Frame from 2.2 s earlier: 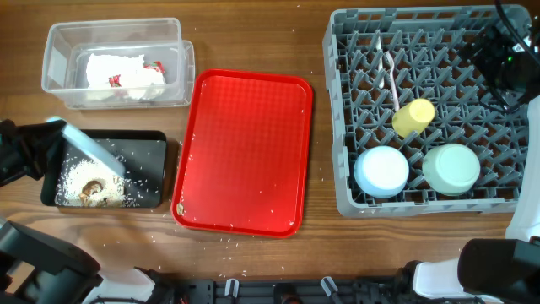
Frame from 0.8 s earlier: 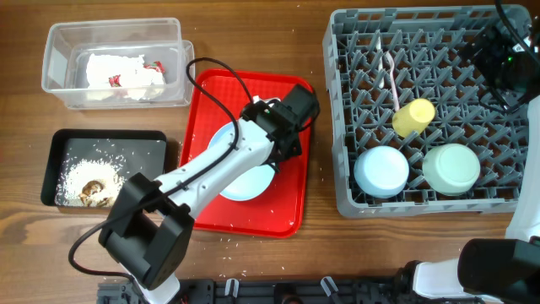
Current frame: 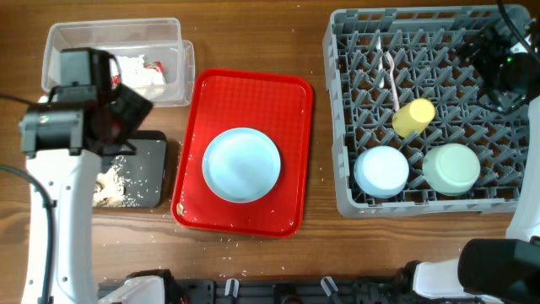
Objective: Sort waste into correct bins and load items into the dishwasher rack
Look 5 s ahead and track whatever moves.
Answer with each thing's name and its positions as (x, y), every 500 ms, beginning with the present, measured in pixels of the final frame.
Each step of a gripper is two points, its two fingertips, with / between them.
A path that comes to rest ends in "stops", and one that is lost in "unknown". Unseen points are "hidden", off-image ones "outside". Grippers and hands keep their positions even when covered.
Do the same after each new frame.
light blue plate: (241, 165) (241, 165) (244, 159) (252, 138) (260, 117) (286, 97) (320, 77) (355, 57) (362, 49) (355, 47) (364, 46)
robot's left gripper: (107, 149)/(136, 108) (85, 158)/(109, 113) stops
robot's right gripper: (455, 50)/(484, 88) (260, 124)/(301, 115) (266, 161)/(281, 154) (270, 156)/(270, 156) (280, 132)/(281, 132) (384, 59)/(384, 59) (431, 55)/(431, 55) (404, 62)/(404, 62) (404, 66)/(405, 66) (386, 72)/(386, 72) (400, 74)/(401, 74)

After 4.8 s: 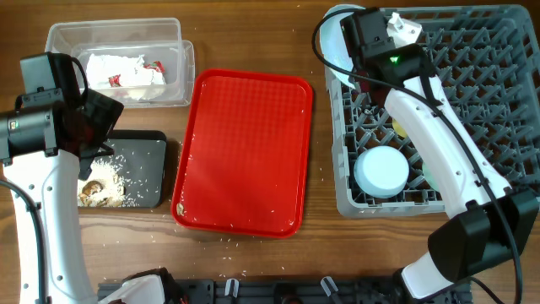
light blue plate: (351, 46) (379, 46) (370, 57) (355, 70) (354, 67) (353, 65) (351, 63) (349, 63) (351, 63) (361, 64) (361, 64)
robot's right gripper: (388, 72)/(388, 72) (406, 81)/(407, 82) (382, 91)/(382, 92) (360, 70)/(399, 97) (378, 74)/(422, 98) (408, 57)/(408, 57) (374, 55)/(374, 55) (353, 67)/(353, 67) (346, 76)/(346, 76) (381, 74)/(382, 74) (390, 142)/(401, 143)

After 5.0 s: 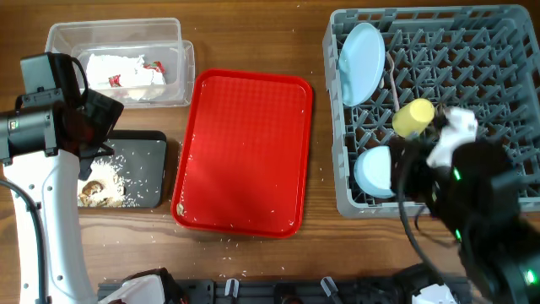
robot's right gripper: (390, 142)/(401, 143) (372, 164)/(412, 180) (371, 166)/(413, 179) (366, 162)/(408, 170) (353, 168)/(388, 168) (355, 169)/(392, 161) (361, 164)/(404, 153) (382, 157)/(428, 152) (389, 155)/(436, 153) stops

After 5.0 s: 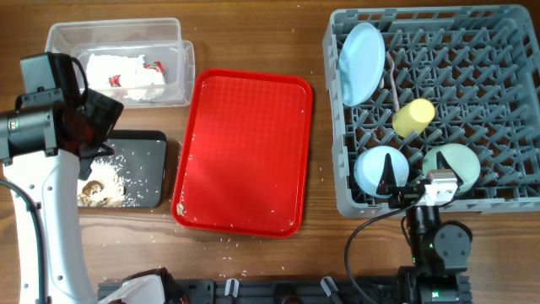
robot's left gripper: (85, 158)/(109, 113) (83, 161)/(107, 117) (92, 160)/(123, 121) (123, 159)/(159, 137) (131, 167)/(168, 149) (131, 174)/(169, 160) (133, 165)/(171, 157) (126, 154)/(166, 150) (133, 156)/(171, 152) (140, 165)/(177, 158) (139, 164)/(178, 159)

